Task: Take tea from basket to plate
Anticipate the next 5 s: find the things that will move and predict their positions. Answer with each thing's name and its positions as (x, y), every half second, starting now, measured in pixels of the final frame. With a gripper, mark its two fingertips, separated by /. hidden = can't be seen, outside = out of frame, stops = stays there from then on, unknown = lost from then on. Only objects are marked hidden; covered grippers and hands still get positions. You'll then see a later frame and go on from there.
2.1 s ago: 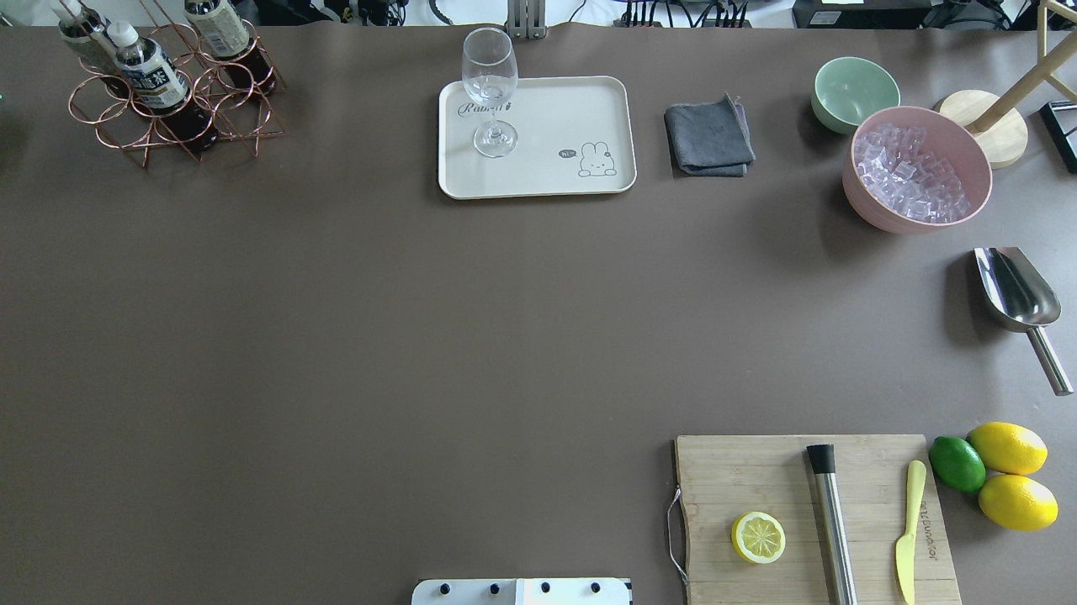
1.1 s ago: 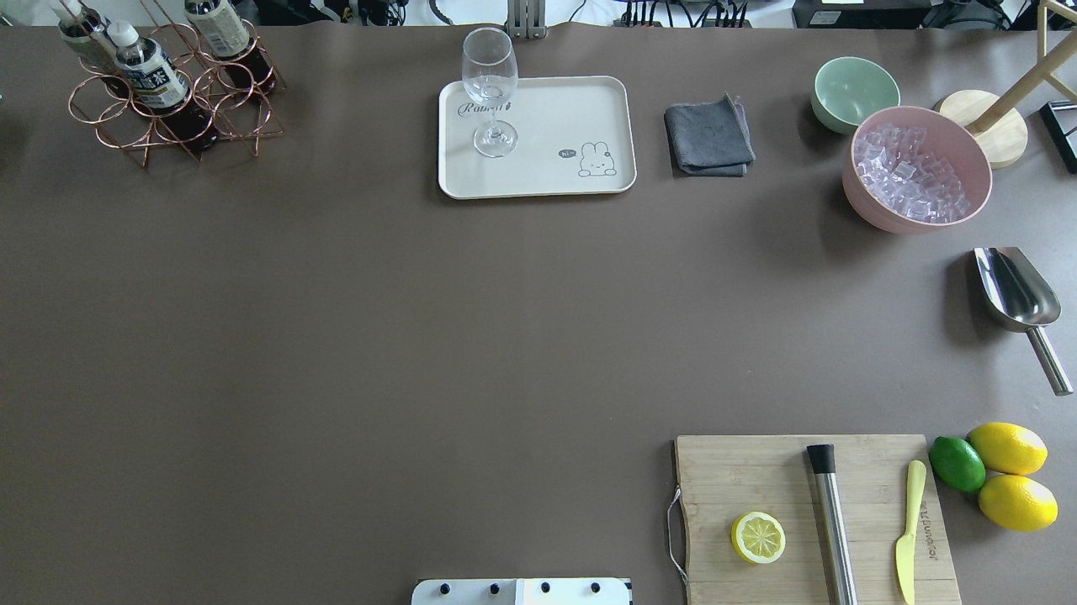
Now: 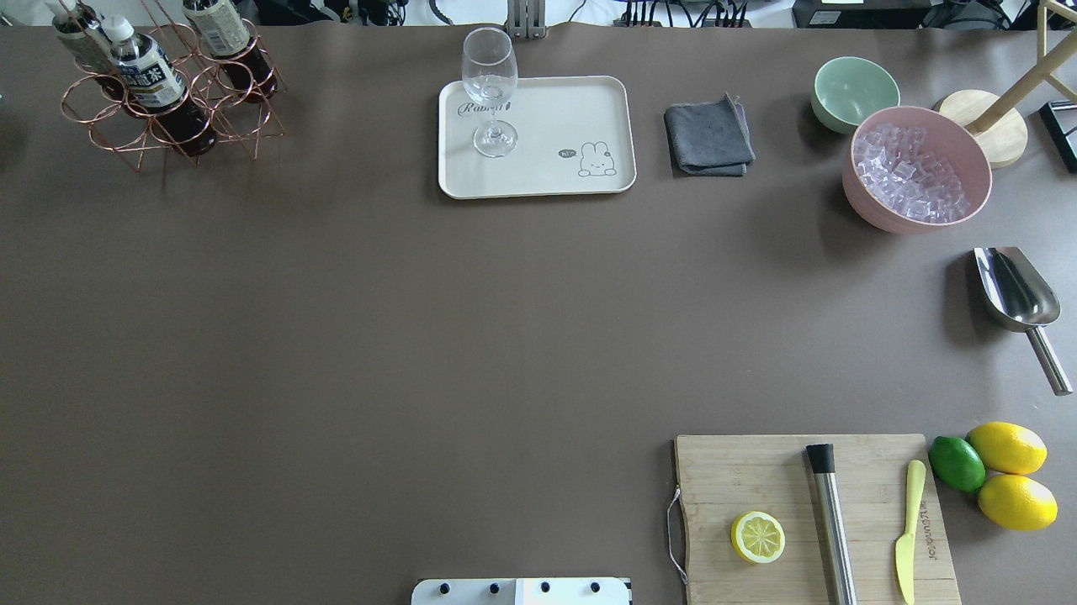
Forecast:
copper wire basket: (170, 89) (146, 69) (139, 122) (134, 181) (130, 238) (321, 259) (430, 288) (492, 297) (504, 338) (513, 371) (514, 373)
tea bottle with white cap: (227, 40) (216, 18) (211, 66) (205, 119) (202, 171) (378, 196) (487, 226) (543, 231) (557, 275) (568, 311) (573, 314)
tea bottle with white cap: (162, 89) (135, 67) (128, 123) (123, 185) (120, 245) (314, 276) (426, 308) (490, 319) (504, 361) (514, 395) (513, 397)
tea bottle with white cap: (98, 50) (72, 25) (58, 81) (45, 141) (35, 202) (232, 225) (348, 262) (411, 275) (420, 311) (428, 339) (430, 337)
robot's left gripper: outside outside outside outside outside (235, 119)/(238, 139) (395, 151)/(399, 170) (455, 193)/(459, 212) (503, 247)/(508, 267) (521, 268)/(524, 288) (529, 272)/(533, 293)
robot's right gripper: outside outside outside outside outside outside outside outside outside (983, 196)/(1051, 201) (864, 185)/(930, 199)

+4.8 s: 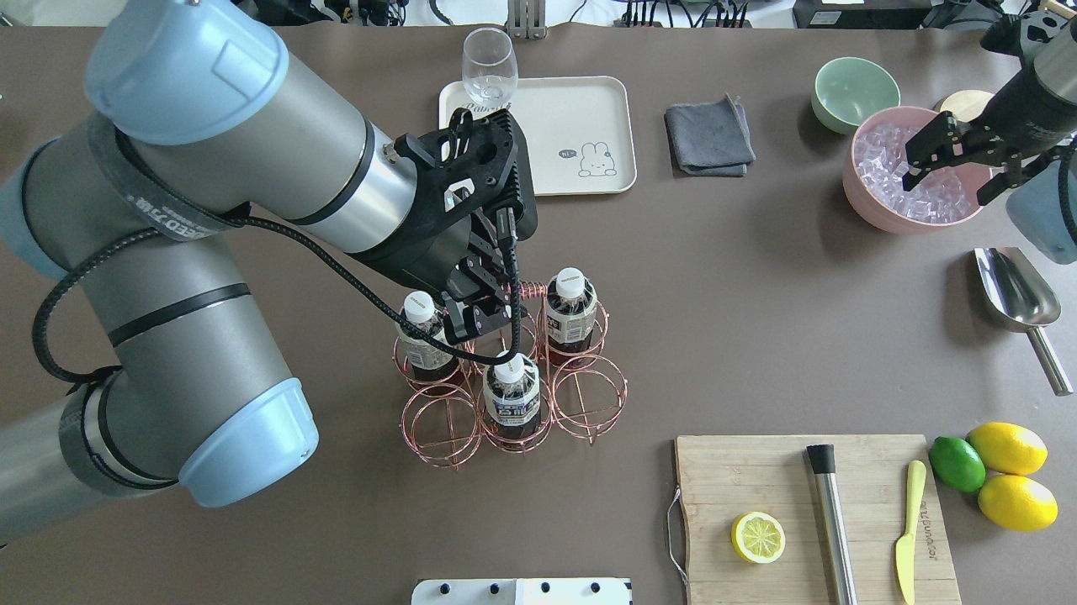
copper wire basket: (512, 375) (516, 370) (515, 371) (515, 371) (515, 371) (515, 371) (516, 370) (517, 369) (518, 367) (529, 352) (468, 329)
tea bottle with white cap: (570, 314) (575, 313) (576, 316) (576, 316) (576, 316) (576, 316) (589, 288) (609, 246) (629, 204) (678, 197) (663, 161)
tea bottle with white cap: (512, 398) (515, 395) (513, 398) (513, 398) (513, 398) (513, 398) (514, 397) (516, 395) (518, 394) (523, 381) (462, 357)
tea bottle with white cap: (429, 338) (432, 336) (433, 338) (433, 338) (433, 338) (433, 338) (433, 338) (433, 339) (433, 339) (448, 330) (386, 303)
robot's left gripper: (528, 271)/(531, 292) (528, 272)/(532, 292) (522, 272)/(526, 292) (521, 272)/(524, 292) (519, 272)/(522, 292) (519, 272)/(523, 292) (521, 272)/(524, 293) (520, 273)/(524, 293) (520, 273)/(523, 294) (507, 267)/(511, 287) (444, 235)/(448, 256)
robot's right gripper: (907, 185)/(975, 196) (808, 193)/(872, 215) (670, 202)/(738, 238) (574, 210)/(642, 250) (539, 246)/(603, 279) (531, 268)/(589, 297) (545, 281)/(575, 296) (559, 257)/(586, 272) (608, 175)/(637, 196) (700, 148)/(729, 169) (669, 123)/(696, 140)

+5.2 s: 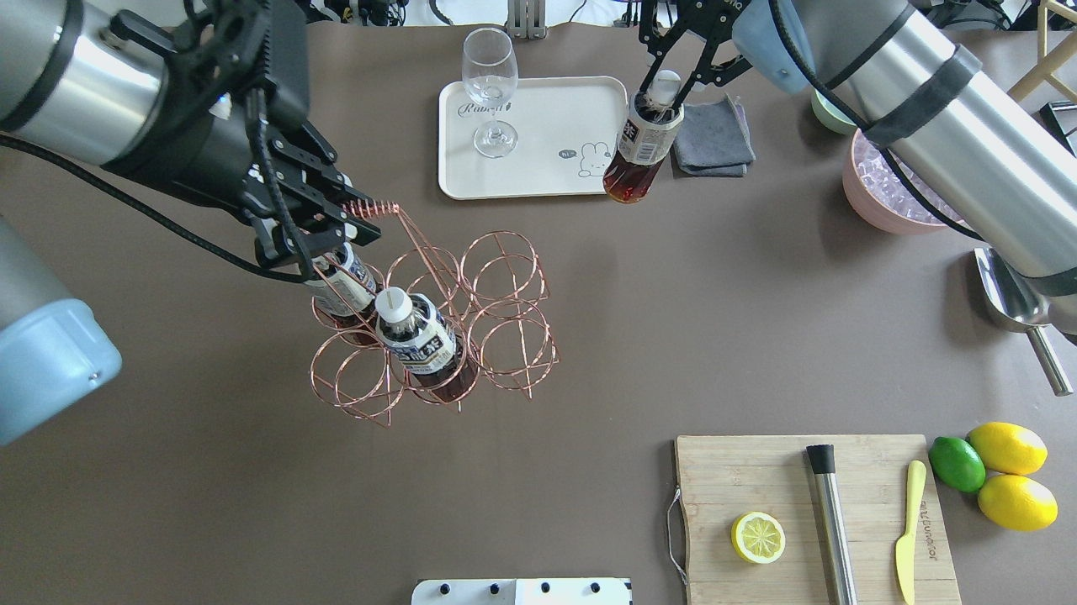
copper wire basket: (433, 319) (303, 241) (173, 163) (88, 107) (88, 94) (84, 72) (90, 80) (104, 88) (120, 95) (138, 100) (148, 102)
tea bottle with white cap: (644, 141) (632, 125) (620, 110) (609, 101) (597, 106) stops
tea bottle with white cap: (427, 346) (291, 265) (154, 183) (63, 123) (61, 104) (64, 82) (68, 88) (84, 94) (100, 99) (116, 106) (125, 107)
tea bottle with white cap: (348, 291) (219, 216) (89, 140) (5, 83) (10, 60) (20, 38) (28, 41) (45, 49) (64, 54) (82, 54) (93, 54)
robot's left gripper: (398, 206)/(403, 228) (218, 87)/(223, 108) (12, 2)/(20, 22) outside outside outside outside outside outside outside outside
robot's right gripper: (645, 96)/(671, 111) (629, 74)/(653, 86) (614, 59)/(639, 68) (601, 62)/(625, 69) (590, 66)/(614, 70) (581, 64)/(619, 70) (599, 43)/(666, 51) (745, 99)/(812, 99) (911, 167)/(973, 156) (1059, 231)/outside outside

